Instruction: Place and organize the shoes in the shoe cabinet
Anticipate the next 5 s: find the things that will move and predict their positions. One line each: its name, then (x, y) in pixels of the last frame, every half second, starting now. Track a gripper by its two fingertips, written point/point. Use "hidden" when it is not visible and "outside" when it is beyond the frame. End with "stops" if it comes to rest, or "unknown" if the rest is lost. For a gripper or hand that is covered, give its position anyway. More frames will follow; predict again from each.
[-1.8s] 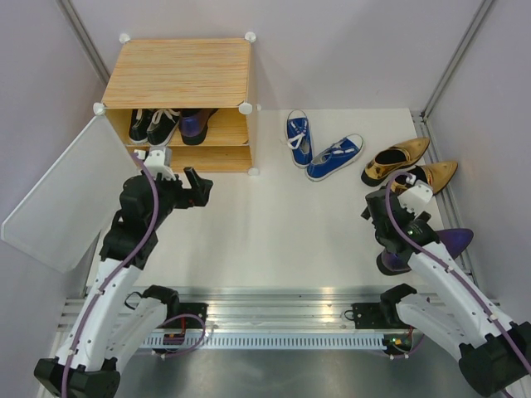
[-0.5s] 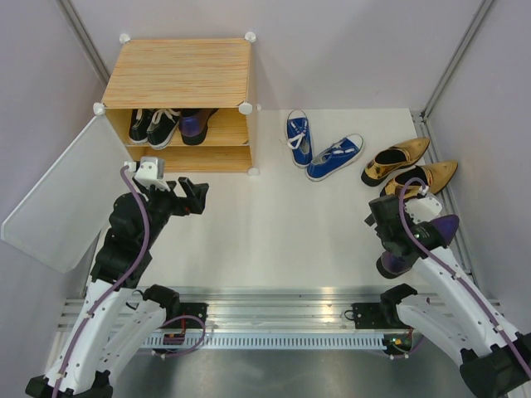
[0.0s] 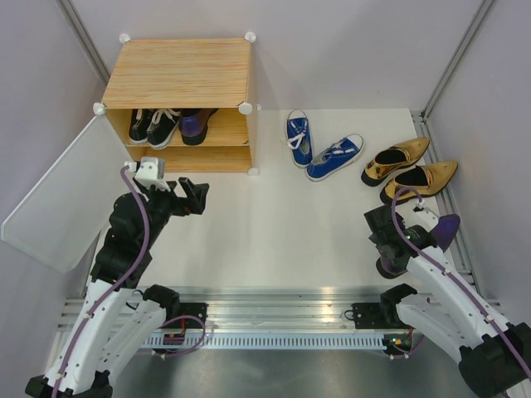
purple loafer: (418, 245) (413, 255) (366, 228) (314, 205) (289, 210) (283, 213) (283, 213) (283, 213) (283, 213) (285, 213) (276, 219)
robot's left gripper: (178, 181)/(207, 184) (179, 181)/(207, 184) (178, 182)/(207, 184) (170, 181)/(200, 182) (167, 182)/(198, 182) (188, 182)/(216, 187) (240, 211)/(261, 228) (247, 225)/(267, 243) (259, 226)/(278, 243) (262, 224)/(279, 238) (262, 225)/(280, 237)
robot's right gripper: (381, 239)/(396, 253) (381, 245)/(381, 245) (377, 218)/(377, 218) (294, 211)/(294, 211) (249, 219)/(261, 220) (276, 193)/(302, 201) (347, 201)/(370, 212) (349, 207)/(375, 215) stops

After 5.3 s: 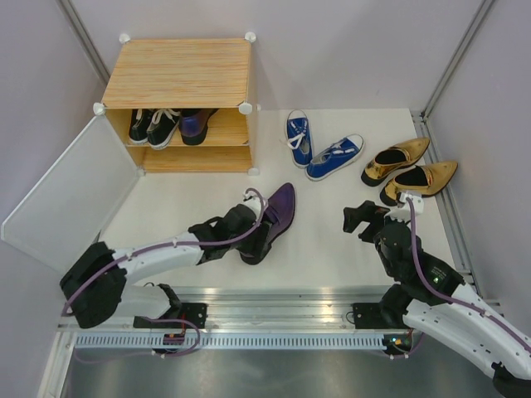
purple loafer: (269, 224) (243, 226) (223, 220) (211, 203) (213, 201) (222, 206) (238, 217) (249, 225) (249, 225) (251, 224) (242, 213)
robot's left gripper: (248, 236)/(266, 245) (219, 234)/(239, 237) (203, 226)/(224, 227) (185, 205)/(208, 205) (200, 183)/(224, 186) (218, 207)/(238, 210) (229, 236)/(247, 238) (232, 232)/(258, 236) (232, 239)/(259, 243) (238, 239)/(254, 243) (241, 240)/(241, 240)

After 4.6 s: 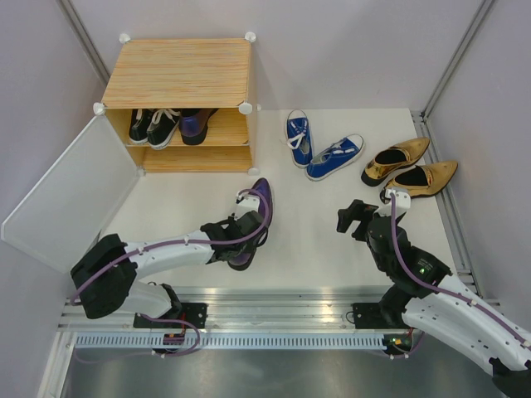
purple loafer: (252, 224) (239, 209) (225, 194) (224, 170) (227, 146) (227, 140) (228, 133) (229, 128) stops
robot's left gripper: (242, 240)/(250, 241) (234, 238)/(234, 238) (217, 217)/(217, 217) (219, 168)/(219, 168) (220, 151)/(220, 151) (223, 133)/(223, 133) (224, 129)/(225, 129) (215, 124)/(237, 125) (212, 120)/(237, 121) (203, 115)/(228, 116) (219, 169)/(219, 169)

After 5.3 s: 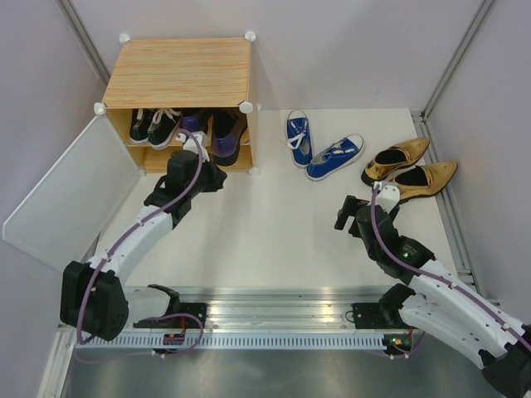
purple loafer: (229, 128) (231, 121) (232, 116) stops
blue sneaker: (299, 138) (299, 138) (299, 138) (299, 138) (299, 138) (299, 138) (299, 138) (299, 138) (299, 138) (300, 155) (293, 177)
robot's left gripper: (226, 174)/(226, 174) (231, 155)/(231, 155) (233, 145)/(233, 145) (234, 142)/(234, 142) (210, 130)/(225, 130) (188, 182)/(211, 184) (177, 198)/(206, 199) (170, 196)/(200, 197) stops
robot's right gripper: (340, 212)/(369, 217) (341, 212)/(370, 217) (341, 212)/(370, 218) (341, 212)/(370, 218) (339, 211)/(367, 217) (336, 212)/(364, 217) (330, 197)/(358, 204) (304, 147)/(323, 149) (310, 147)/(313, 147) (318, 154)/(318, 154) (309, 190)/(309, 190)

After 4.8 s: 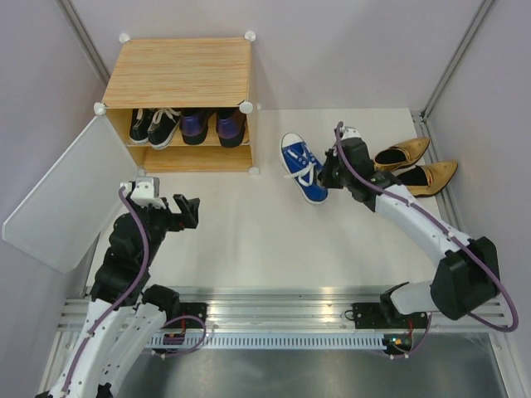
blue sneaker: (304, 168) (272, 195) (279, 216) (279, 216) (272, 214) (269, 212) (269, 212) (269, 212) (269, 212) (262, 211) (241, 210)
robot's left gripper: (168, 197)/(197, 198) (168, 197)/(198, 198) (170, 198)/(199, 199) (182, 199)/(210, 203) (183, 200)/(211, 203) (183, 200)/(211, 204) (212, 202)/(239, 210) (245, 213)/(270, 223) (259, 213)/(278, 220) (271, 217)/(271, 217) (243, 209)/(243, 209)
robot's right gripper: (320, 176)/(320, 176) (289, 202)/(289, 202) (272, 192)/(293, 205) (319, 202)/(332, 207) (300, 243)/(308, 243) (275, 234)/(283, 233) (311, 221)/(328, 221) (319, 227)/(339, 227) stops

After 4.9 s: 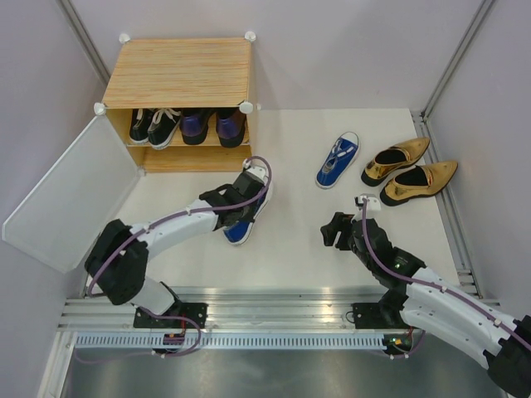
blue sneaker: (248, 211) (209, 207) hidden (157, 163) (156, 163) (154, 163) hidden (154, 163) (154, 163) (155, 161) (157, 153)
robot's left gripper: (247, 211)/(247, 211) (206, 202)/(206, 202) (175, 188)/(175, 188) (163, 173)/(163, 173) (153, 161)/(153, 161) (145, 162)/(166, 161) (148, 160)/(165, 154) (146, 200)/(146, 200) (147, 202)/(147, 202) (145, 191)/(145, 191) (146, 179)/(146, 179)

